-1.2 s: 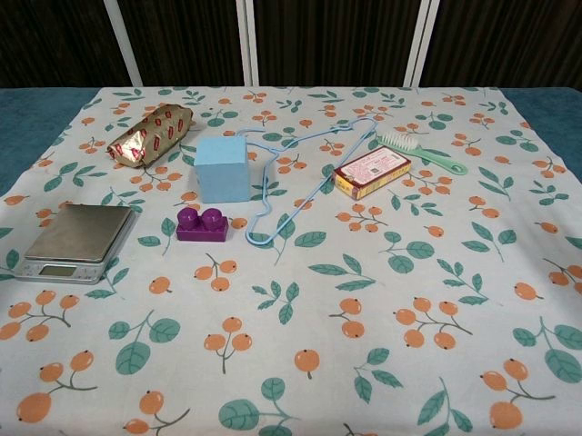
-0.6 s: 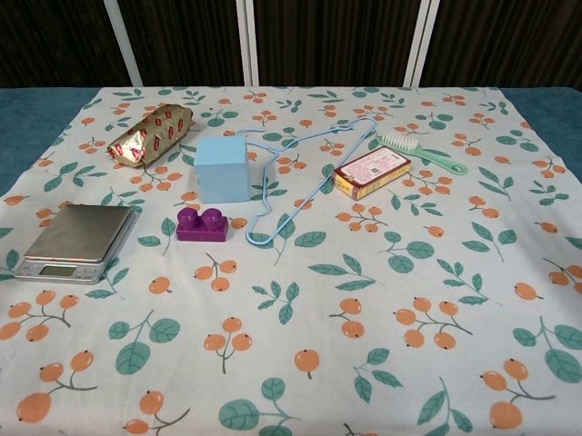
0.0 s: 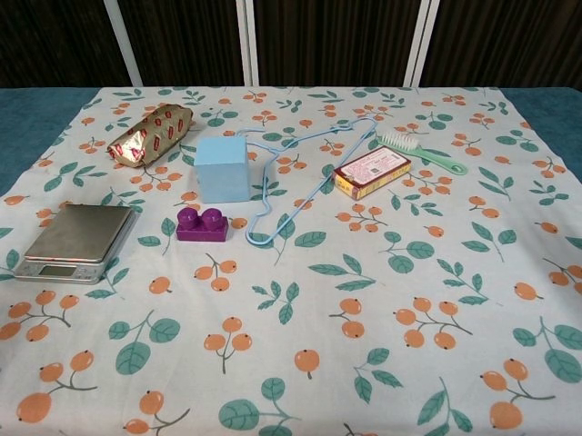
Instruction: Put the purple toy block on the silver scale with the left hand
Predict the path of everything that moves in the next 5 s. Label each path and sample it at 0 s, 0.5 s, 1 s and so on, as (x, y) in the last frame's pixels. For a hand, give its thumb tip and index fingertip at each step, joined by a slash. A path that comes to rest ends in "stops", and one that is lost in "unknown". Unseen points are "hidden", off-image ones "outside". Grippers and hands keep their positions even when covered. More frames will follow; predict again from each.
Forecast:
purple toy block: (202, 226) (202, 226) (202, 226) (202, 226) (202, 226) (202, 228) (194, 232) (173, 216) (129, 197) (79, 195) (71, 214)
left robot hand: outside (26, 197)/(81, 131) (124, 247)/(167, 186) (169, 244)/(197, 196) (193, 251)/(216, 206) (209, 251)/(229, 210) (210, 247)/(221, 219) (189, 229)/(201, 204) (144, 210)/(158, 187) (93, 209)/(109, 188) (84, 227)/(101, 206)

